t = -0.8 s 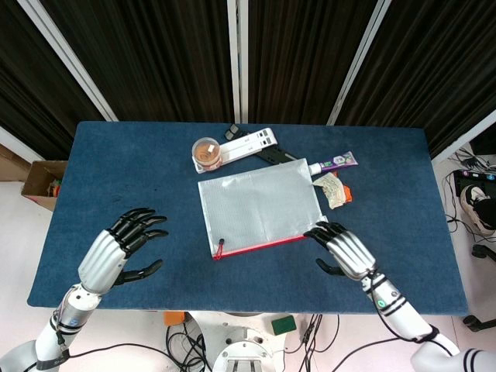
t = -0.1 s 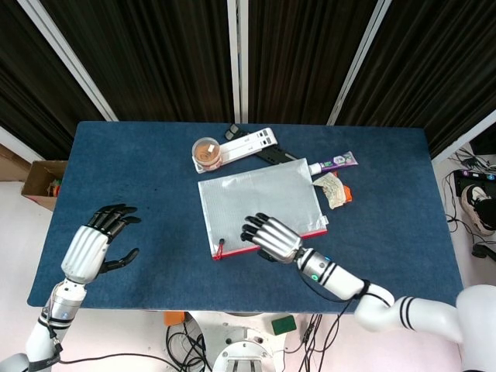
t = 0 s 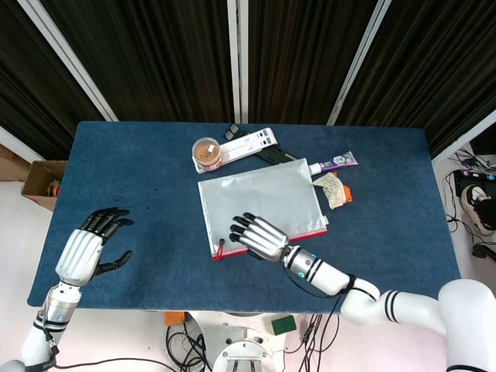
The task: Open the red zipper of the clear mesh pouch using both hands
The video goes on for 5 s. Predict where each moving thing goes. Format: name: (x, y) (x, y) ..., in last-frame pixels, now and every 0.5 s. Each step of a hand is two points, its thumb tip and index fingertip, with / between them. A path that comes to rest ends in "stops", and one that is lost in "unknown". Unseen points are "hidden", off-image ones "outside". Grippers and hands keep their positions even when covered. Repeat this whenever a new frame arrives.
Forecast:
clear mesh pouch with red zipper: (261, 208) (261, 208) (261, 208) (261, 208) (261, 208) (261, 207) (261, 206) (261, 205) (260, 205) (257, 204) (250, 201)
left robot hand: (131, 252)/(133, 222) (123, 257)/(126, 227) (122, 259)/(124, 229) (122, 260)/(123, 229) (122, 259)/(123, 228) (145, 256)/(149, 226) (180, 248)/(185, 224) (206, 245)/(209, 224) (217, 244)/(217, 224) (214, 238)/(213, 225) (204, 229)/(203, 221)
right robot hand: (247, 250)/(230, 238) (224, 250)/(207, 239) (222, 251)/(207, 243) (221, 252)/(207, 244) (220, 251)/(206, 243) (218, 246)/(204, 237) (218, 238)/(204, 228) (219, 233)/(206, 223) (220, 232)/(207, 220) (225, 229)/(212, 219) (232, 225)/(220, 215)

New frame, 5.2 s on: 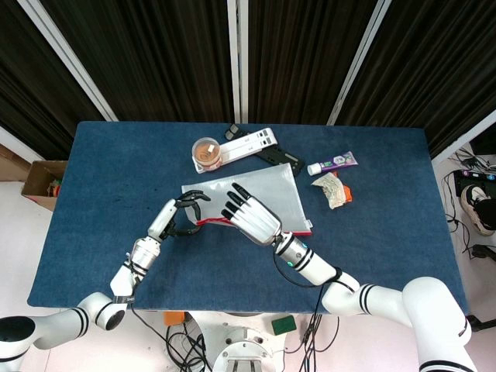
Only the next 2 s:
clear mesh pouch with red zipper: (246, 200) (238, 198) (233, 198) (235, 200) (233, 211)
left robot hand: (201, 226)/(199, 219) (186, 216)/(182, 211) (177, 219)/(172, 214) (180, 222)/(175, 216) (174, 230)/(182, 204)
right robot hand: (234, 223)/(222, 212) (249, 225)/(239, 215) (298, 229)/(290, 222) (319, 229)/(312, 219) (326, 241)/(308, 204)

